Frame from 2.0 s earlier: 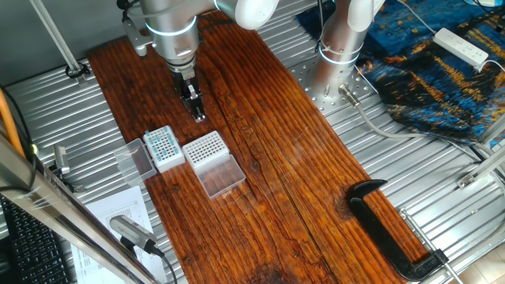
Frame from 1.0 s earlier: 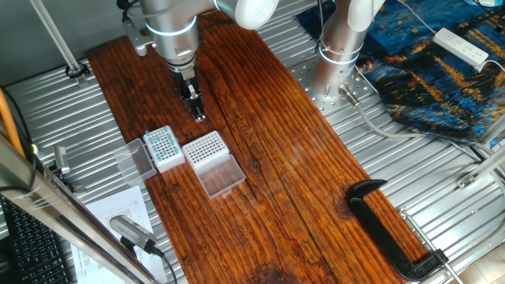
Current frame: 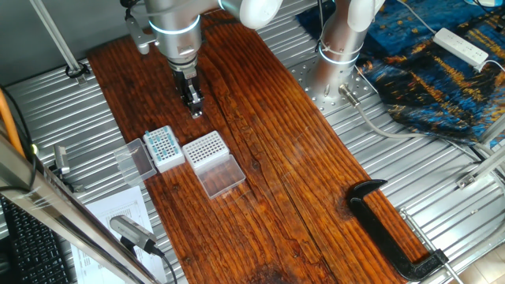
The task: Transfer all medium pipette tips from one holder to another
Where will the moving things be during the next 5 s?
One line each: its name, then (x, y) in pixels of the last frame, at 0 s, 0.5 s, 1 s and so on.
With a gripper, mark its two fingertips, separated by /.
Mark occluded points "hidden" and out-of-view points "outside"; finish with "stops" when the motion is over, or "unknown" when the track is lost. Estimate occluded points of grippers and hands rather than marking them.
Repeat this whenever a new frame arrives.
gripper: (195, 116)/(187, 101) (193, 112)/(190, 106) (191, 109)/(191, 109) (191, 109)/(191, 109) (191, 109)/(191, 109) (191, 106)/(191, 106) (191, 106)/(191, 106) (191, 107)/(191, 107) (190, 108)/(190, 108) (184, 111)/(184, 111) (167, 123)/(167, 123)

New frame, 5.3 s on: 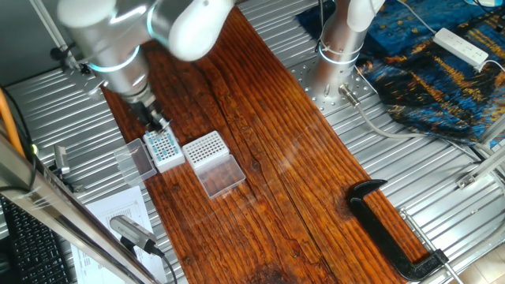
gripper: (159, 134)/(159, 134) (165, 143)/(165, 143) (168, 149)/(166, 148) (171, 151)/(166, 148) (174, 150)/(169, 147) (175, 152)/(171, 149) (178, 152)/(173, 149) (176, 151)/(174, 150) (175, 150)/(174, 150) (175, 149)/(173, 148) (173, 144)/(172, 144)

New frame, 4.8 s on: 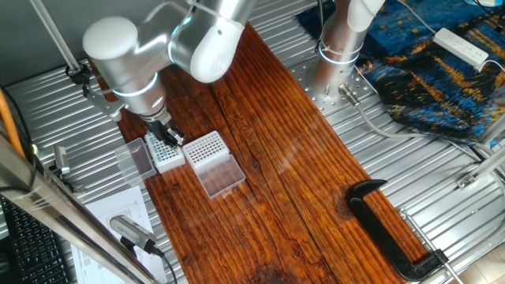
blue pipette tip: (178, 148) (179, 145) (185, 146) (196, 145) (201, 144) stops
gripper: (174, 148)/(173, 147) (174, 143)/(173, 142) (179, 143)/(177, 142) (192, 144)/(191, 143) (202, 137)/(201, 136) (203, 137)/(201, 136) (202, 138)/(201, 137) (200, 142)/(199, 141) stops

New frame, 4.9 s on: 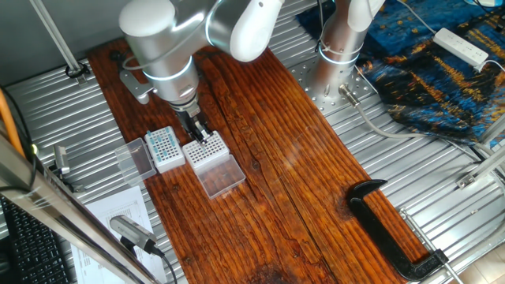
blue pipette tip: (204, 146) (205, 146) (207, 146) (206, 146) (214, 144) (220, 142) (222, 141) stops
gripper: (201, 143)/(200, 142) (201, 143)/(200, 142) (201, 143)/(200, 142) (201, 143)/(200, 142) (215, 141)/(214, 140) (216, 140)/(215, 139) (220, 135)/(219, 134) stops

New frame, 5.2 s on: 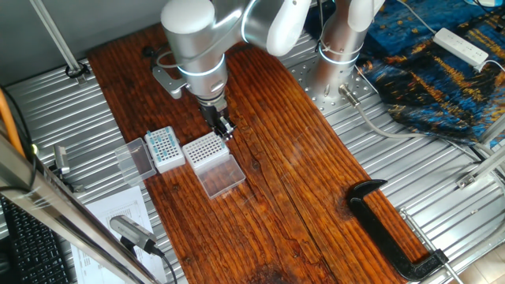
gripper: (223, 138)/(221, 136) (222, 140)/(214, 132) (202, 138)/(197, 135) (189, 145)/(184, 142) (190, 144)/(185, 140) (190, 143)/(186, 140) (190, 144)/(186, 140) (190, 144)/(186, 140) (189, 144)/(186, 140) (180, 148)/(176, 144) (173, 146)/(169, 141)

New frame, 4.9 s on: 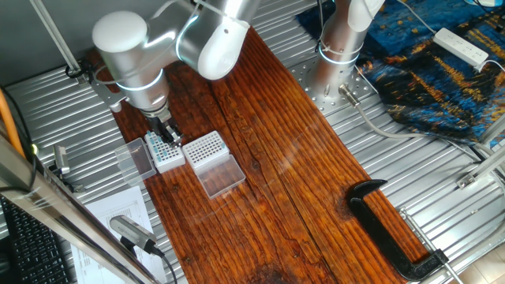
gripper: (173, 146)/(169, 141) (171, 146)/(166, 142) (171, 146)/(166, 142) (171, 145)/(166, 142) (169, 146)/(164, 143) (164, 148)/(164, 148) stops

